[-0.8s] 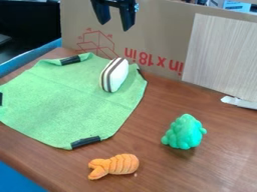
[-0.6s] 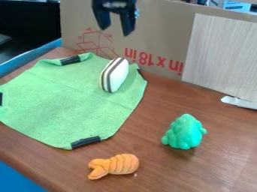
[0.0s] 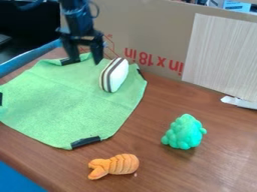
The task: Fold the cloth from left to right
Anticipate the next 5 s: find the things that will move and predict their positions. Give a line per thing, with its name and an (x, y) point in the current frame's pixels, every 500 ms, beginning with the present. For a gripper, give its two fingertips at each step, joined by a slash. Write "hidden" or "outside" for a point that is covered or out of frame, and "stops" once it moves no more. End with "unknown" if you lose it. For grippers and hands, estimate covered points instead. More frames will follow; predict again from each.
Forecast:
green cloth: (70, 100) (70, 100) (70, 100) (70, 100) (70, 100) (70, 100) (70, 100) (77, 100) (84, 100) (95, 92) (103, 88)
black robot gripper: (76, 61)/(97, 65) (39, 77)/(63, 79) (14, 81)/(39, 82) (2, 85)/(18, 85) (0, 92)/(7, 92) (0, 103)/(5, 103) (0, 107)/(1, 107) (23, 89)/(26, 90) (45, 71)/(50, 72) (92, 58)/(97, 58) (120, 52)/(125, 52)

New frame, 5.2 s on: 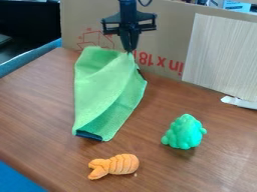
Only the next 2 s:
black robot gripper: (128, 53)/(131, 52) (120, 57)/(143, 55) (110, 43)/(137, 45) (100, 24)/(127, 31) (89, 5)/(116, 17)

